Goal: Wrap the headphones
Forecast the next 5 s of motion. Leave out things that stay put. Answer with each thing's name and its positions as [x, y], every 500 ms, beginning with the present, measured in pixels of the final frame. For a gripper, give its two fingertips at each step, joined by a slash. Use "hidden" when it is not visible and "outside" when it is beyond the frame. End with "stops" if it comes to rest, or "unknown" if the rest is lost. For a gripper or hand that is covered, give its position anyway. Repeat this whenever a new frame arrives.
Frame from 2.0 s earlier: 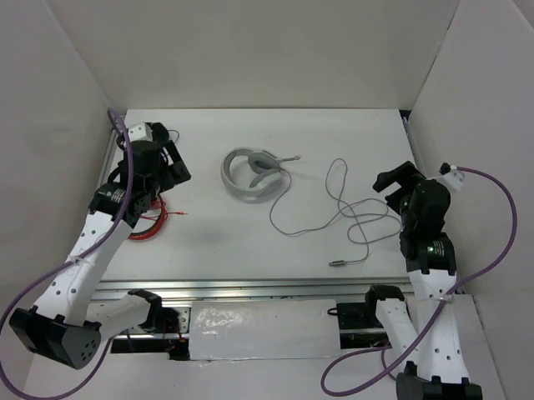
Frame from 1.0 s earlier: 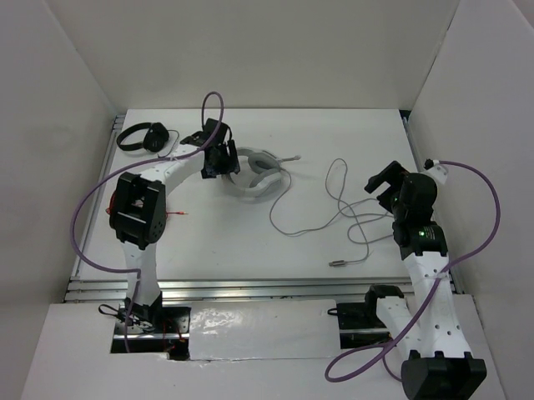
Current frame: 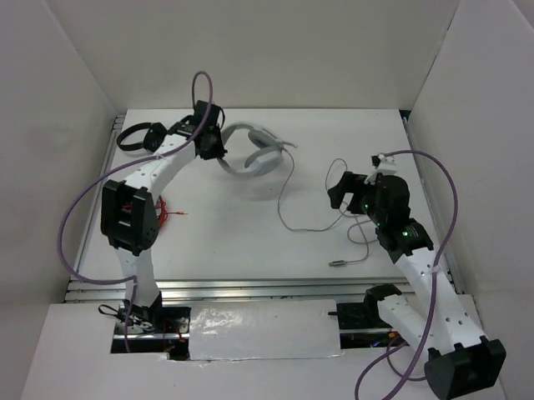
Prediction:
grey-white headphones: [251, 149] [237, 85] [229, 78] [224, 72] [215, 71] [218, 80] [222, 93] [229, 122] [245, 180] [270, 215] [275, 222]
grey headphone cable: [340, 209] [343, 193] [340, 188] [339, 188] [336, 189] [325, 190] [318, 192] [319, 199] [335, 210] [344, 200] [341, 204]
robot's left gripper: [219, 156]/[221, 155] [195, 91]/[198, 90] [187, 84]/[190, 83] [181, 77]/[184, 77] [171, 83]/[174, 81] [180, 100]/[182, 98] [182, 119]/[185, 117] [194, 130]/[197, 129] [215, 168]/[218, 168] [249, 184]/[251, 186] [258, 187]/[260, 189]
robot's right gripper: [329, 190]/[356, 193] [304, 196]/[329, 184] [299, 194]/[323, 181] [293, 177]/[299, 174] [288, 201]/[288, 201] [265, 218]/[265, 218] [265, 215]/[265, 215] [239, 225]/[239, 225] [290, 175]/[290, 175] [331, 109]/[331, 109] [311, 139]/[311, 139]

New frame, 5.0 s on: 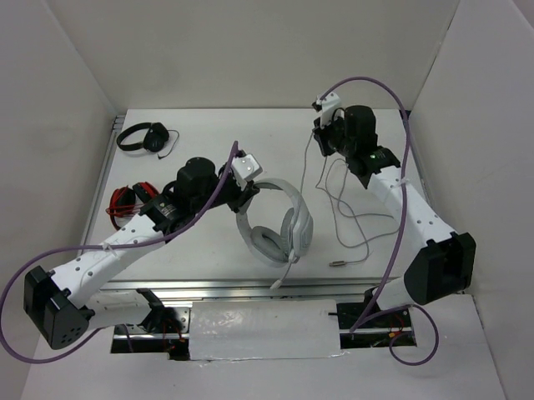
grey-white headphones: [275, 223] [286, 179] [273, 120] [254, 92] [249, 128] [252, 176] [258, 192] [260, 183] [252, 130] [238, 73] [224, 113]
grey headphone cable: [341, 204] [335, 203] [316, 186] [299, 182] [301, 193] [310, 201] [307, 197] [302, 192] [293, 165] [262, 149] [253, 191]
robot's left gripper: [258, 186]/[260, 189] [256, 157]/[258, 158] [240, 110]/[243, 110] [205, 95]/[209, 94] [201, 128]/[204, 128] [213, 170]/[216, 170] [222, 174]/[225, 174] [228, 161]/[231, 163] [209, 108]/[213, 109] [188, 71]/[192, 70] [178, 123]/[181, 122]
robot's right gripper: [314, 136]/[314, 136] [280, 175]/[284, 172] [255, 189]/[262, 182] [249, 241]/[249, 241] [269, 207]/[269, 207] [296, 161]/[296, 161] [298, 128]/[299, 128] [269, 148]/[276, 141] [249, 171]/[258, 162] [234, 223]/[234, 223] [258, 218]/[258, 218]

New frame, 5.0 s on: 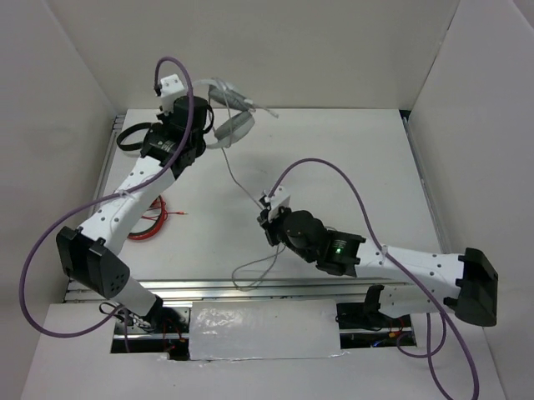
grey-white headphones: [224, 113] [252, 177] [259, 188] [259, 159] [246, 102] [224, 79] [232, 153] [255, 198] [270, 200] [261, 201] [253, 160]
grey headphone cable: [253, 192] [289, 200] [287, 194] [279, 173] [259, 135] [242, 124] [244, 174] [268, 183] [285, 174] [281, 178] [265, 160]
robot's left gripper: [178, 123]/[181, 122] [210, 173]/[213, 173] [223, 179]/[226, 180] [222, 154]/[225, 155] [204, 90]/[208, 90] [175, 81]/[179, 80] [192, 154]/[195, 154] [224, 191]/[227, 192] [236, 181]/[239, 183] [228, 186]/[231, 187] [218, 148]/[221, 149]
robot's right gripper: [258, 218]/[258, 218] [295, 138]/[295, 138] [298, 116]/[298, 116] [263, 138]/[268, 133] [224, 208]/[226, 202] [236, 243]/[236, 243] [264, 177]/[264, 177] [328, 97]/[328, 97] [339, 81]/[339, 81] [324, 111]/[324, 111] [293, 127]/[293, 127]

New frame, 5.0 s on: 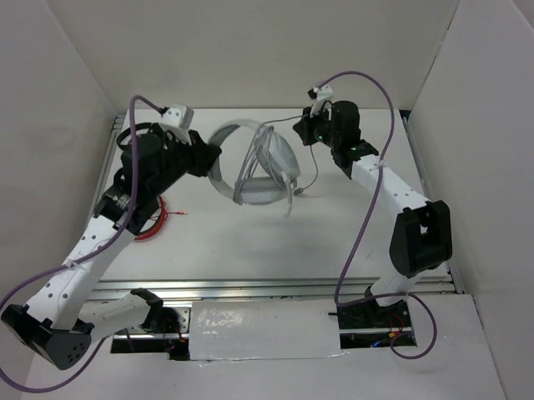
grey-white headphones: [255, 162] [231, 110] [222, 90] [221, 98] [233, 138] [249, 168] [256, 176] [252, 196] [248, 193] [242, 195] [241, 194]
grey headphone cable: [266, 162] [235, 123] [219, 109] [220, 112] [238, 142] [255, 166] [260, 175] [258, 193] [253, 191] [249, 191] [247, 190]
robot's left gripper: [218, 148]/[221, 149] [190, 99]/[193, 100] [182, 84]/[185, 84] [164, 90]/[167, 89] [179, 143]/[182, 142] [210, 166]/[213, 166] [225, 171]/[228, 172] [223, 186]/[226, 187] [219, 186]/[221, 186] [213, 193]/[216, 193] [212, 195]/[214, 195]
robot's right gripper: [293, 127]/[293, 127] [239, 184]/[240, 183] [211, 216]/[211, 214] [217, 209]/[217, 209] [261, 163]/[261, 163] [276, 140]/[276, 140] [281, 149]/[282, 147] [285, 147]/[297, 137] [282, 157]/[303, 143] [294, 166]/[317, 156] [303, 174]/[328, 166]

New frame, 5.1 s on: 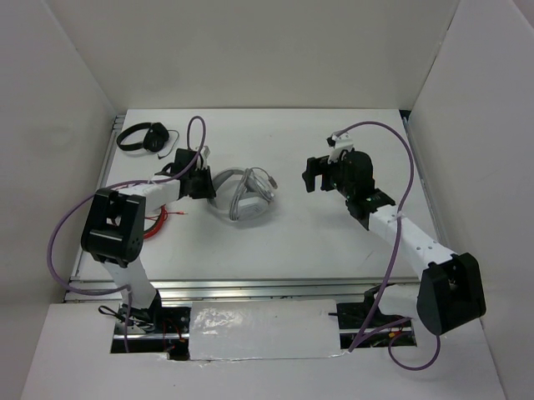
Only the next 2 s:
robot's left gripper: [212, 194]/[214, 194] [210, 193]/[214, 193] [202, 192]/[221, 189] [179, 164]/[205, 159] [132, 193]/[156, 173]
robot's right gripper: [303, 174]/[329, 167] [302, 176]/[328, 169] [304, 175]/[330, 168] [320, 168]/[348, 169] [347, 172]/[374, 184]

